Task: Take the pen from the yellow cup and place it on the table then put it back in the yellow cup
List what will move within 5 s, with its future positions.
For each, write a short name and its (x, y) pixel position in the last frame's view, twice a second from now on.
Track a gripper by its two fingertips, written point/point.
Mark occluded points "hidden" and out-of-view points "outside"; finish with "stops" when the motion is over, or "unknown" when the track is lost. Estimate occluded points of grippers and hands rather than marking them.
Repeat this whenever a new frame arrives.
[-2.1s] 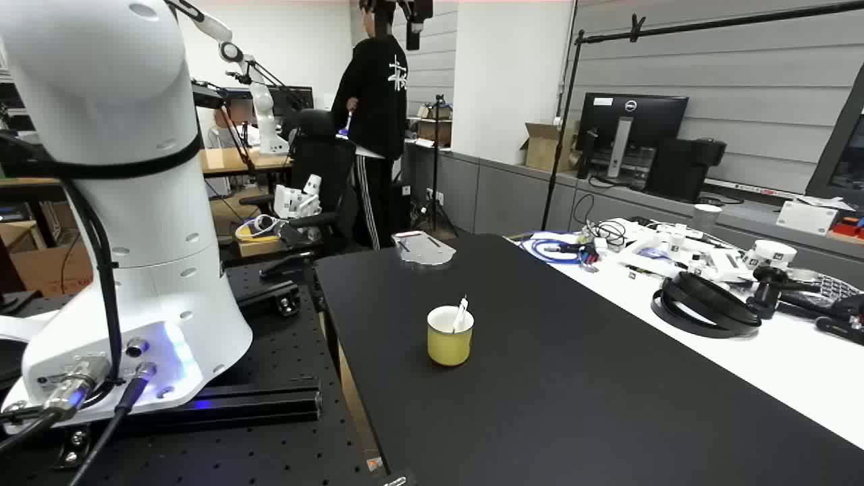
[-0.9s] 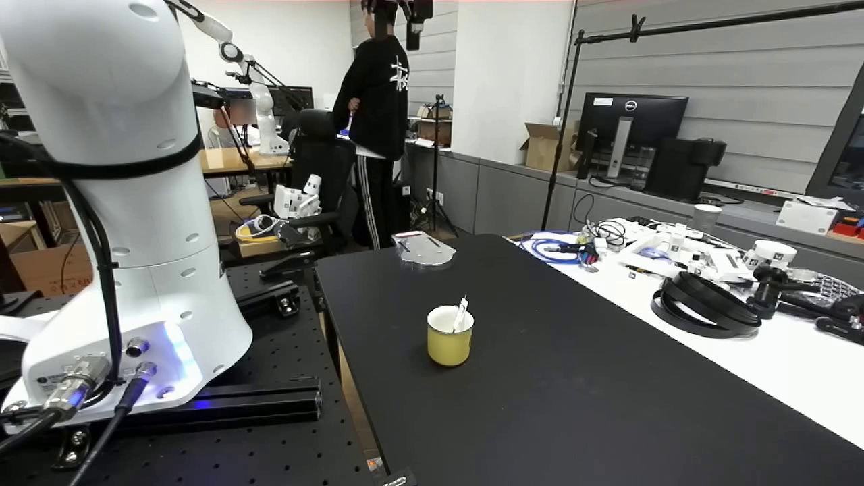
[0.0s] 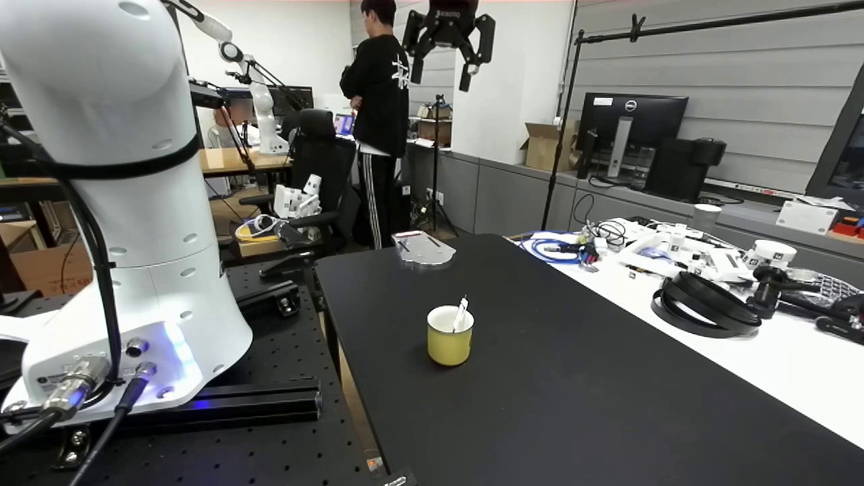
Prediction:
gripper: (464, 91)/(419, 84) (503, 115)/(455, 110) (510, 141)/(467, 134) (496, 170)/(459, 159) (483, 205)/(445, 194) (485, 228)/(444, 218) (485, 228)/(444, 218) (486, 241)/(444, 233) (483, 260)/(442, 251) (481, 269)/(442, 260) (487, 288)/(449, 279)

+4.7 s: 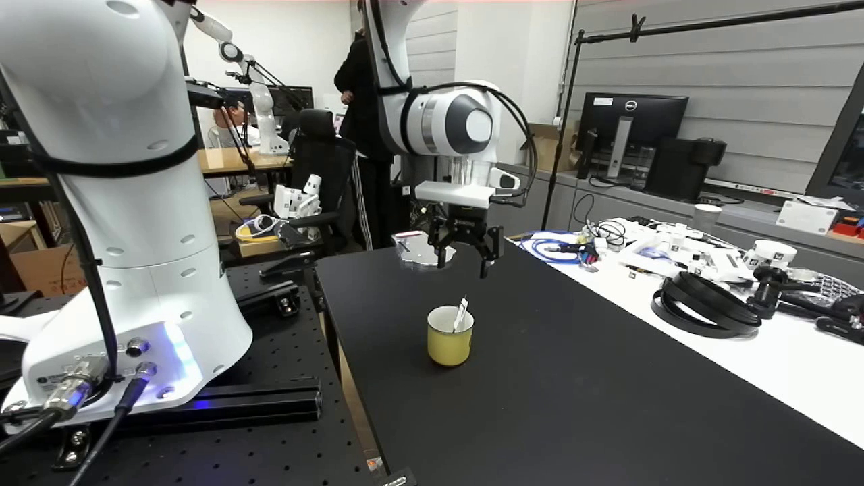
white and black pen: (456, 327) (456, 327) (456, 327) (456, 327) (455, 327) (474, 316) (505, 286) (527, 284) (547, 297) (568, 311) (579, 325)
gripper: (483, 276)/(444, 267) (489, 299)/(452, 288) (484, 309)/(451, 297) (472, 309)/(457, 304) (471, 309)/(465, 306) (491, 300)/(485, 298) (524, 261)/(517, 259) (545, 256)/(538, 255) (574, 272)/(567, 271) (594, 290)/(587, 288) (594, 306)/(588, 304)

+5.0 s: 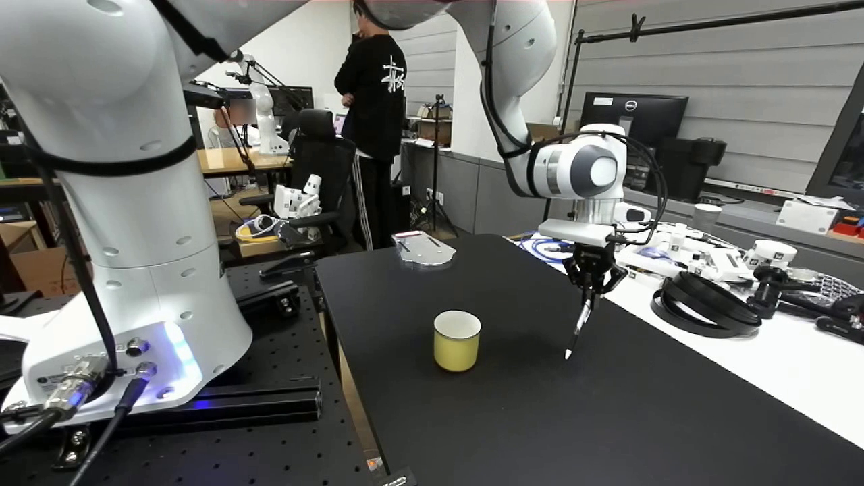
white and black pen: (579, 325) (567, 343) (555, 348) stops
gripper: (594, 306)/(588, 304) (586, 331)/(580, 328) (577, 346)/(567, 340) (571, 340)/(542, 326) (561, 334)/(518, 317) (559, 360)/(511, 344) (567, 372)/(518, 353) (562, 374)/(515, 354) (562, 374)/(515, 354) (571, 370)/(523, 352) (568, 366)/(524, 349)

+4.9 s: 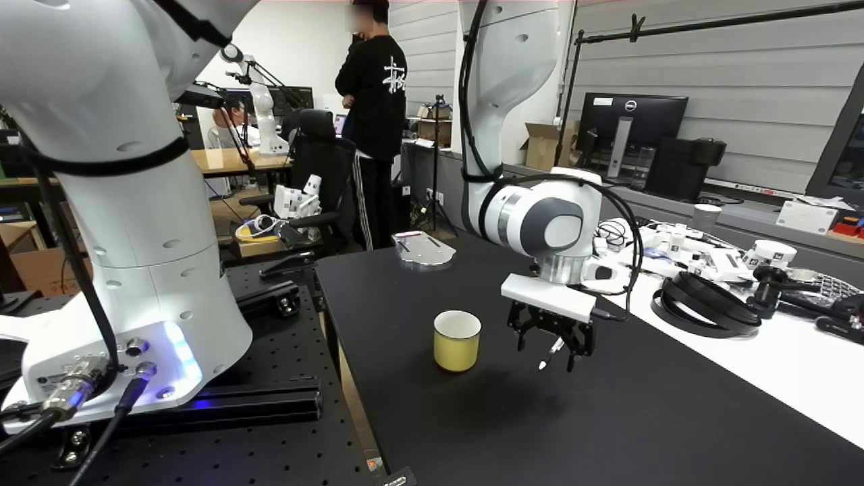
white and black pen: (555, 348) (555, 348) (555, 348) (554, 349) (555, 350) (560, 340) (556, 324) (547, 306) (539, 288) (535, 270) (523, 268)
gripper: (570, 367)/(525, 349) (562, 367)/(521, 348) (559, 372)/(525, 354) (554, 366)/(540, 359) (553, 364)/(548, 361) (560, 358)/(555, 355) (554, 345)/(549, 341) (534, 326)/(529, 321) (524, 308)/(519, 303) (522, 283)/(517, 278) (512, 281)/(507, 277)

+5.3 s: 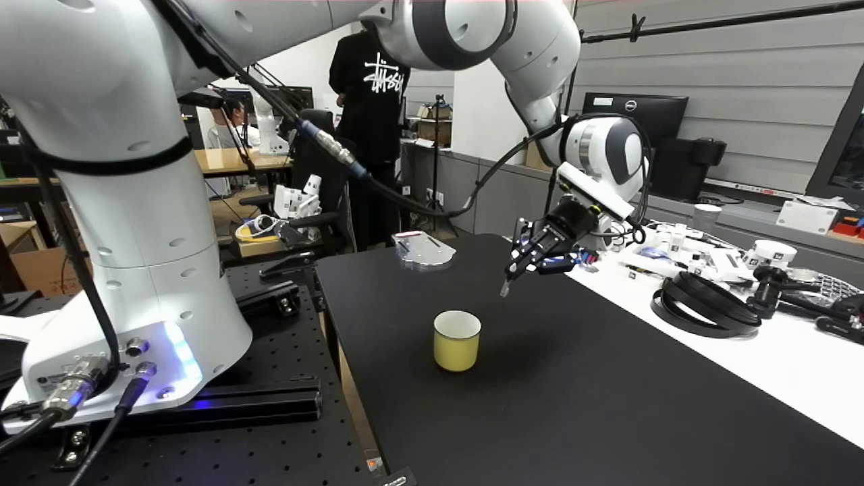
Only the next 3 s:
white and black pen: (518, 267) (515, 267) (497, 272) (483, 282) (477, 301) (468, 330) (466, 334)
gripper: (513, 278)/(508, 273) (511, 276)/(506, 271) (494, 280)/(489, 276) (479, 290)/(474, 285) (477, 310)/(472, 306) (478, 322)/(467, 312) (499, 319)/(469, 294)

